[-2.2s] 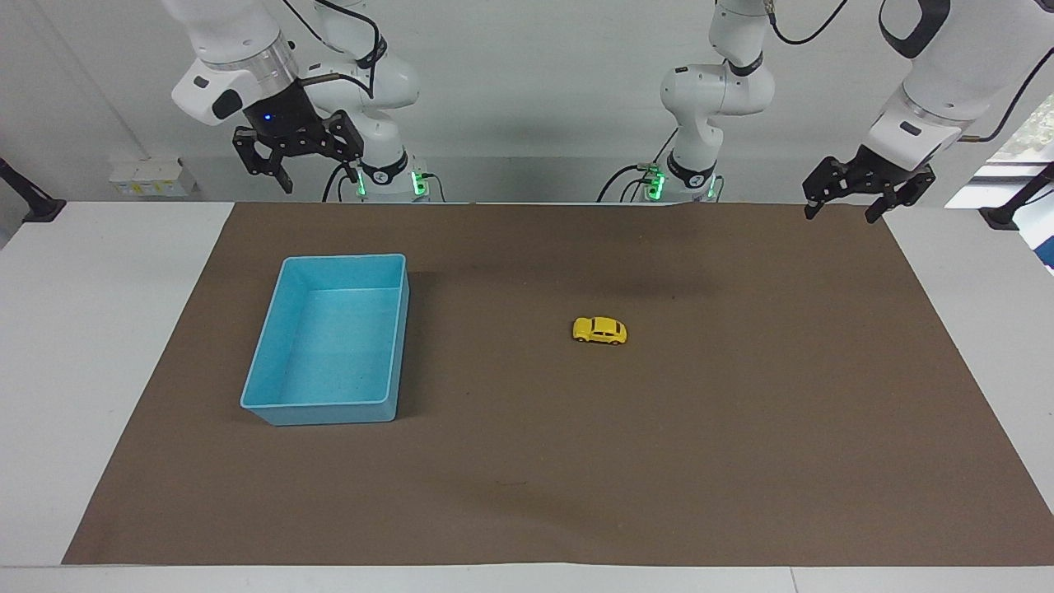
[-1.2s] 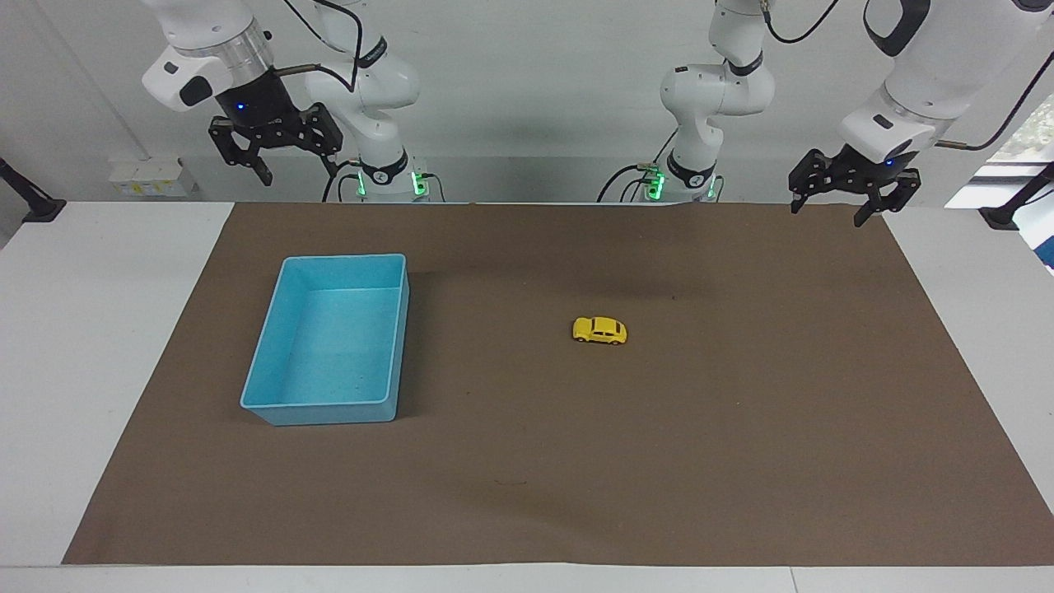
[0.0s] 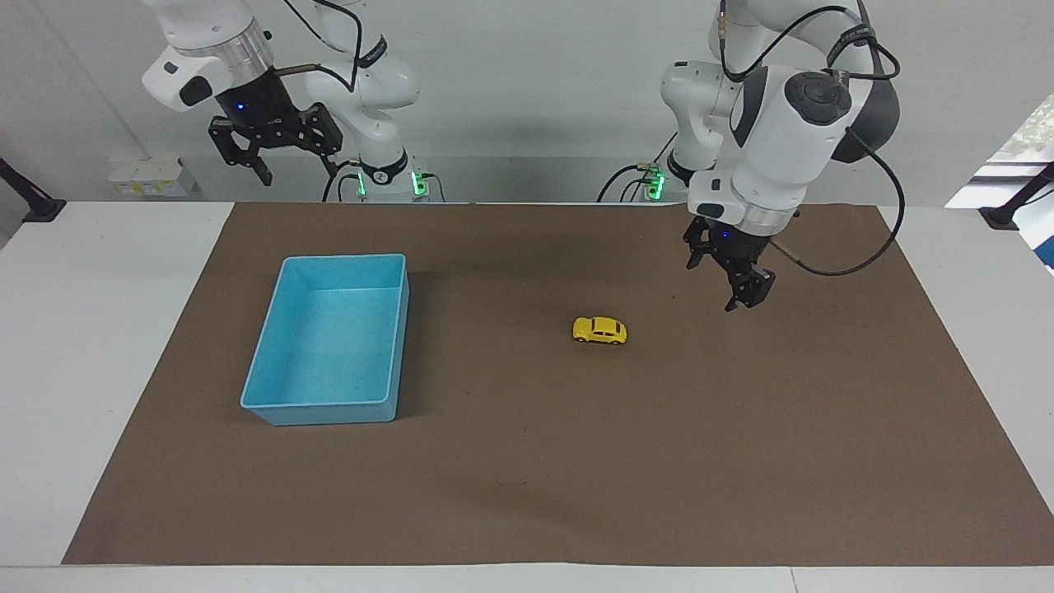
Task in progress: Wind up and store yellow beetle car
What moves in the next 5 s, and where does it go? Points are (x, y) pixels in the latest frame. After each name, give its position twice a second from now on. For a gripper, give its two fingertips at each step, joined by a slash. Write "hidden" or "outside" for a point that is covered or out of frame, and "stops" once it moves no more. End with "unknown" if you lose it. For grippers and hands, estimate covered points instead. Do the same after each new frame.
yellow beetle toy car: (599, 331) (599, 331) (599, 331) (599, 331) (599, 331) (599, 330) (599, 330) (602, 329) (614, 328) (636, 328) (661, 328)
robot's left gripper: (695, 268)/(732, 306) (677, 293)/(700, 334) (615, 308)/(626, 347) (602, 308)/(610, 344) (600, 320)/(604, 341) (601, 322)/(605, 339) (600, 320)/(605, 338) (601, 320)/(606, 337) (612, 319)/(618, 336) (637, 319)/(643, 337) (662, 319)/(667, 337)

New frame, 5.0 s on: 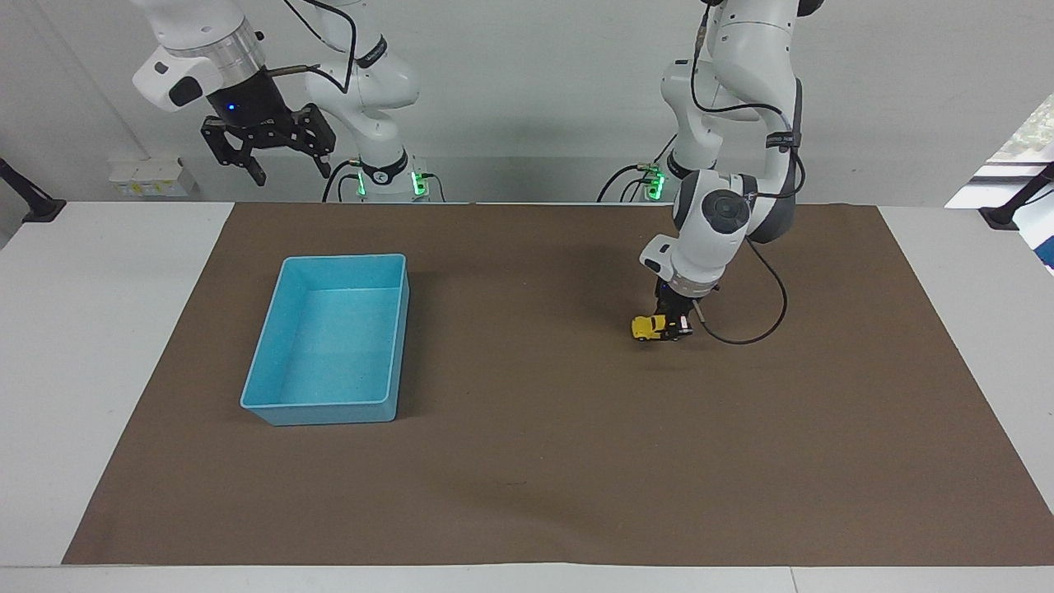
yellow beetle toy car: (659, 328) (682, 328) (672, 326) (551, 329) (441, 332) (432, 331) stops
robot's left gripper: (659, 319)/(665, 337) (683, 320)/(690, 338) (706, 306)/(719, 341) (717, 297)/(744, 336) (749, 278)/(799, 306) (781, 270)/(839, 276) (820, 238)/(875, 234) (826, 227)/(882, 225) stops
robot's right gripper: (265, 180)/(325, 174) (265, 180)/(325, 174) (265, 180)/(325, 174) (265, 180)/(325, 174) (266, 180)/(326, 173) (285, 173)/(343, 157) (298, 199)/(348, 169) (349, 238)/(379, 198) (403, 271)/(421, 231) (412, 299)/(425, 261) (414, 317)/(425, 280)

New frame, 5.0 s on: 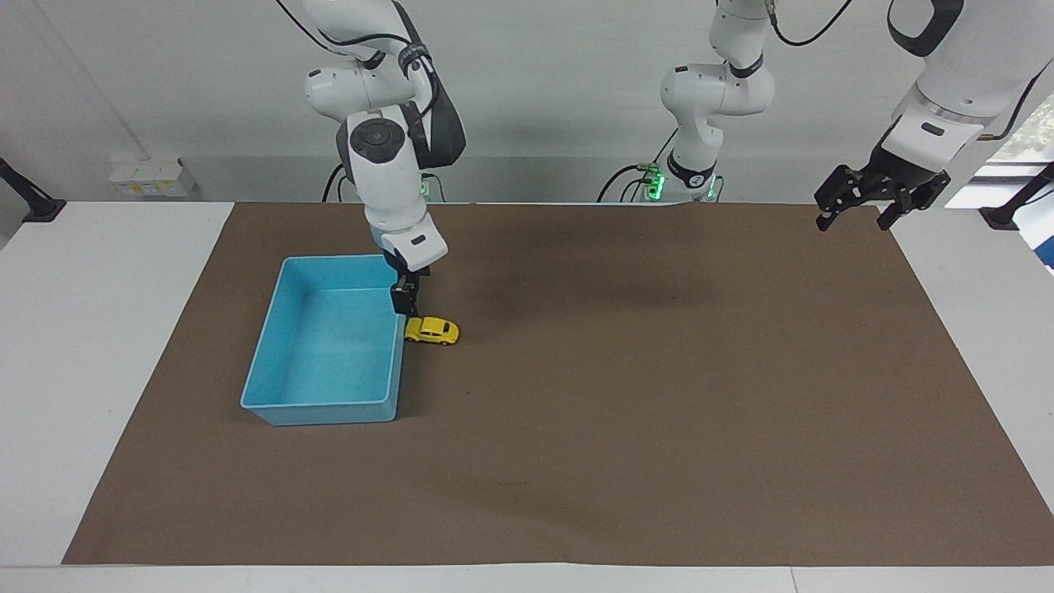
yellow beetle toy car: (432, 331) (432, 331) (432, 331) (432, 331) (439, 331) (454, 332) (449, 322) (411, 308) (370, 310) (353, 315) (346, 322)
robot's right gripper: (412, 314)/(423, 276) (421, 338)/(432, 301) (436, 344)/(443, 309) (438, 339)/(441, 319) (447, 339)/(450, 322) (461, 341)/(465, 323) (458, 331)/(462, 313) (415, 318)/(423, 299) (375, 319)/(381, 299) (357, 323)/(361, 303) (353, 330)/(357, 311)

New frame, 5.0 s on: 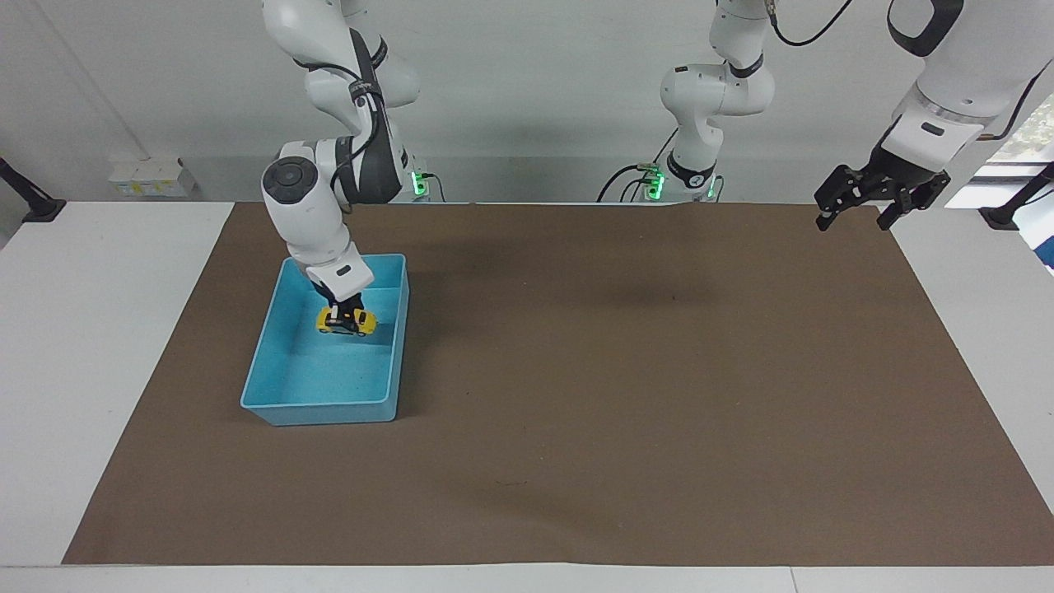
robot's right gripper: (353, 329)/(357, 311) (359, 341)/(362, 324) (354, 347)/(359, 324) (352, 350)/(361, 312) (340, 324)/(365, 284) (316, 284)/(361, 253) (305, 252)/(360, 229) (281, 231)/(342, 218) (270, 200)/(332, 189) (265, 197)/(327, 187) (260, 193)/(322, 185)

